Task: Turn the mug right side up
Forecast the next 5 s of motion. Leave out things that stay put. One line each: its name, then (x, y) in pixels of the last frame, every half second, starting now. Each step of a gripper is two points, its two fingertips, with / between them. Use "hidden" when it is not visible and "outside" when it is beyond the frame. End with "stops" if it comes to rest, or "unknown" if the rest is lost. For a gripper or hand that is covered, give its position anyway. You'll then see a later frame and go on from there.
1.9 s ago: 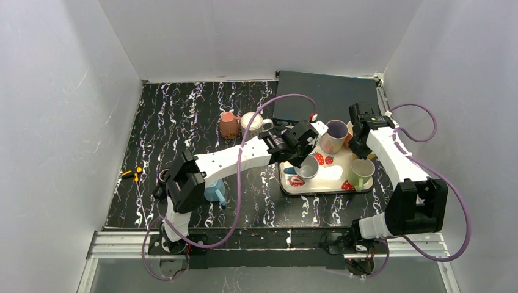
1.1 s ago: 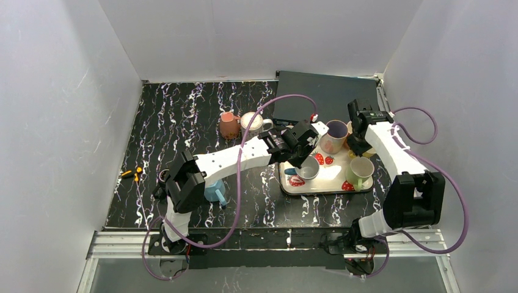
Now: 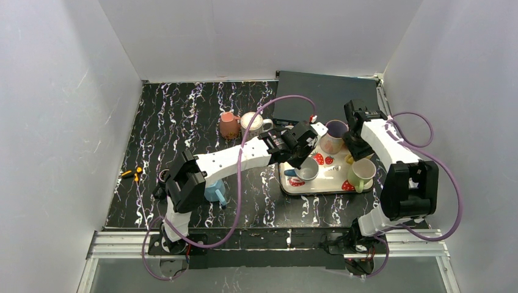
blue mug with pale interior: (307, 168) (311, 165) (315, 161) (315, 160) (317, 162) (323, 159) (331, 154) (334, 154) stops
robot's left gripper: (298, 160)/(299, 161) (309, 153)/(310, 153) (305, 153)/(306, 154) (304, 152)/(305, 152) (306, 153)/(309, 154) (301, 138)/(315, 145) (296, 143)/(310, 150) (295, 143)/(310, 150) (286, 140)/(301, 145) (281, 144)/(294, 144) (286, 145)/(289, 145)
robot's right gripper: (349, 146)/(356, 159) (356, 136)/(365, 151) (339, 139)/(355, 148) (323, 161)/(336, 167) (326, 162)/(328, 163) (336, 159)/(336, 159) (345, 156)/(345, 156) (349, 155)/(349, 155) (348, 149)/(356, 151) (350, 137)/(363, 142) (349, 136)/(362, 141)

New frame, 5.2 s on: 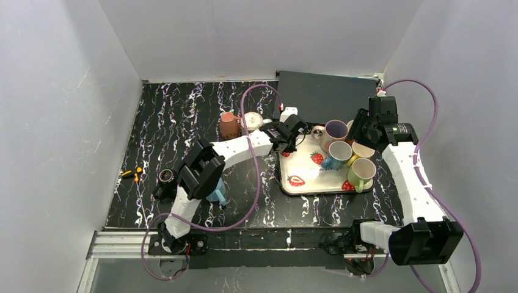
small grey mug: hidden hidden (324, 181) (333, 178) (339, 175) stops
robot's left gripper: (286, 146)/(288, 146) (285, 155)/(287, 156) (309, 184)/(311, 186) (326, 180)/(328, 182) (328, 181)/(331, 183) (330, 170)/(342, 182) (260, 140)/(286, 148) (196, 172)/(223, 170) (200, 196)/(223, 187) (206, 193)/(217, 186) (210, 189)/(213, 187)
robot's right gripper: (349, 136)/(361, 141) (346, 135)/(360, 141) (357, 127)/(372, 135) (366, 126)/(383, 135) (366, 126)/(383, 135) (363, 126)/(380, 135) (332, 118)/(346, 124) (283, 137)/(298, 138) (281, 143)/(293, 145) stops

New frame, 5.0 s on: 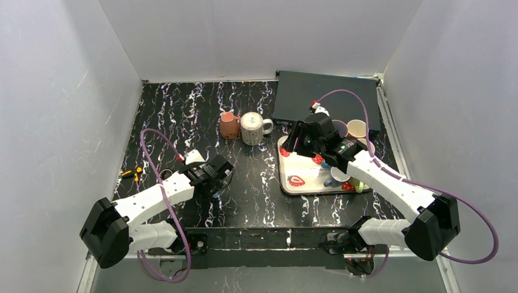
light blue faceted mug: (214, 187) (235, 152) (260, 116) (272, 96) (274, 87) (273, 85) (291, 87) (290, 138) hidden hidden (306, 144)
robot's left gripper: (210, 189)/(213, 187) (225, 166)/(228, 165) (256, 122)/(259, 122) (270, 109)/(272, 108) (272, 102)/(273, 101) (262, 102)/(270, 100) (218, 122)/(239, 120) (206, 130)/(229, 129) (205, 140)/(227, 138) stops
robot's right gripper: (283, 145)/(295, 148) (279, 141)/(293, 145) (278, 129)/(287, 134) (276, 114)/(274, 120) (277, 105)/(273, 108) (274, 105)/(274, 106) (291, 103)/(292, 104) (295, 145)/(296, 145) (298, 149)/(299, 150) (301, 149)/(302, 150) (295, 143)/(307, 152)

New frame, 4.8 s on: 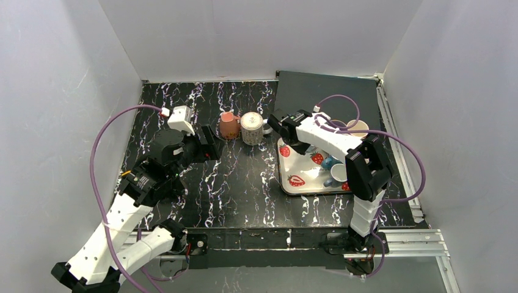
terracotta mug: (230, 125) (230, 125) (230, 125) (230, 125) (230, 125) (230, 125) (230, 125) (229, 128) (228, 132) (226, 141) (224, 145)
robot's left gripper: (202, 142)/(224, 141) (203, 142)/(225, 141) (210, 145)/(231, 143) (211, 146)/(233, 144) (210, 147)/(231, 145) (210, 147)/(231, 145) (218, 134)/(240, 127) (218, 117)/(238, 109) (215, 120)/(235, 116) (209, 129)/(229, 132) (208, 142)/(230, 144)
robot's right gripper: (302, 147)/(305, 149) (291, 135)/(304, 146) (295, 137)/(301, 138) (296, 149)/(296, 149) (296, 142)/(296, 142) (294, 142)/(295, 142) (294, 134)/(301, 135) (299, 137)/(307, 138) (302, 140)/(308, 141) (302, 142)/(308, 144) (302, 144)/(308, 145)

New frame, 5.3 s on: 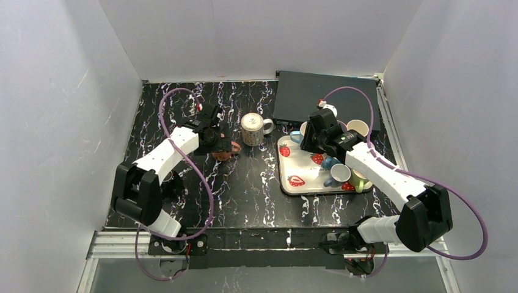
terracotta mug: (223, 148) (221, 150) (219, 153) (218, 153) (223, 144) (235, 130) (240, 126) (233, 134) (231, 136) (231, 137) (239, 138)
robot's left gripper: (206, 153)/(226, 151) (219, 151)/(236, 140) (215, 153)/(226, 143) (215, 157)/(218, 154) (219, 148)/(221, 147) (230, 133)/(232, 132) (235, 126)/(237, 125) (236, 129)/(238, 127) (235, 130)/(237, 129) stops
robot's right gripper: (302, 145)/(308, 146) (302, 146)/(308, 147) (303, 145)/(308, 146) (303, 145)/(309, 146) (297, 144)/(307, 146) (261, 147)/(269, 151) (253, 132)/(255, 141) (238, 133)/(249, 134) (235, 152)/(246, 149) (229, 145)/(236, 144) (234, 144)/(234, 144)

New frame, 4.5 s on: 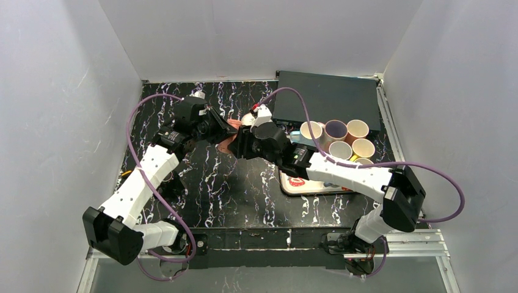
terracotta mug: (231, 137) (235, 138) (278, 145) (280, 148) (279, 143) (278, 143) (272, 150) (267, 161) (266, 166) (271, 163) (289, 153)
robot's left gripper: (235, 132)/(237, 130) (235, 131)/(238, 129) (226, 145)/(242, 141) (255, 150)/(268, 157) (267, 139)/(271, 142) (265, 143)/(267, 144) (260, 145)/(261, 146) (261, 151)/(262, 153) (261, 157)/(262, 159) (261, 152)/(265, 158) (247, 140)/(262, 148)
robot's right gripper: (229, 146)/(237, 144) (233, 144)/(233, 144) (277, 141)/(277, 141) (281, 135)/(281, 135) (284, 128)/(284, 128) (290, 121)/(291, 138) (302, 126)/(315, 128) (273, 164)/(281, 149) (276, 173)/(278, 162) (280, 166)/(280, 165) (298, 156)/(299, 156)

